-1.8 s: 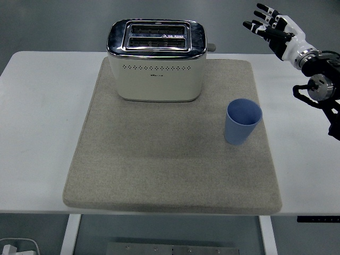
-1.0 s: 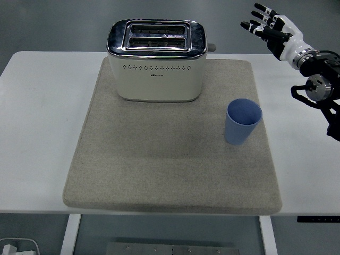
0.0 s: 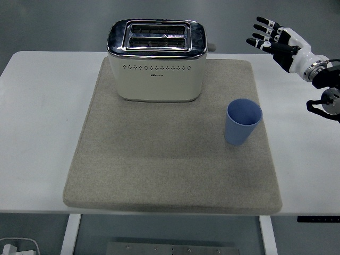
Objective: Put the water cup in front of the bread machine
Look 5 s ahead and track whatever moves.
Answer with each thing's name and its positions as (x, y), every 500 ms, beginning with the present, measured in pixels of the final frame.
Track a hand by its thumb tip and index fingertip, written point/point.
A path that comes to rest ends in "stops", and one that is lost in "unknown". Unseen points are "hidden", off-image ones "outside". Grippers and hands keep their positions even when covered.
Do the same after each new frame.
black and white robot hand: (263, 48)/(257, 18) (298, 79)/(284, 42) (292, 105)/(287, 64) (279, 125)/(279, 83) (263, 131)/(264, 91) (250, 130)/(252, 91) (240, 130)/(244, 92) (240, 133)/(244, 96) (236, 133)/(241, 96) (233, 133)/(237, 96) (231, 132)/(236, 95)

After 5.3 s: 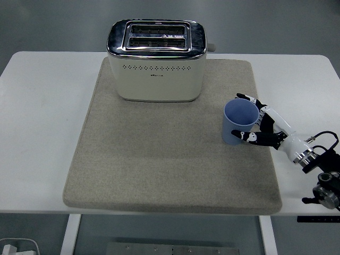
blue plastic cup: (239, 121) (239, 121) (240, 119) (243, 114) (242, 108) (228, 105) (199, 99) (166, 101) (156, 102) (159, 113) (162, 116)
black and white robot hand: (231, 132)/(236, 94) (230, 131)/(233, 98) (231, 128)/(234, 96) (233, 123)/(237, 92) (230, 116)/(238, 85) (217, 113)/(225, 81) (188, 109)/(193, 75) (156, 111)/(161, 77) (147, 112)/(151, 79) (150, 121)/(155, 90) (152, 124)/(157, 93)

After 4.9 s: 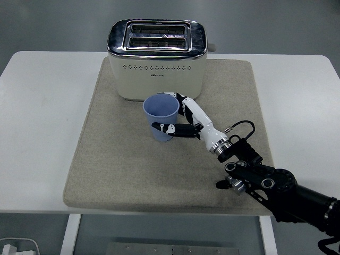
black and white robot hand: (151, 125)/(157, 94) (152, 123)/(158, 91) (151, 122)/(161, 85) (151, 122)/(160, 84) (161, 121)/(169, 84) (174, 120)/(182, 83) (205, 111)/(214, 74) (225, 93)/(238, 61) (234, 73)/(248, 48) (231, 61)/(244, 43) (227, 53)/(237, 33)

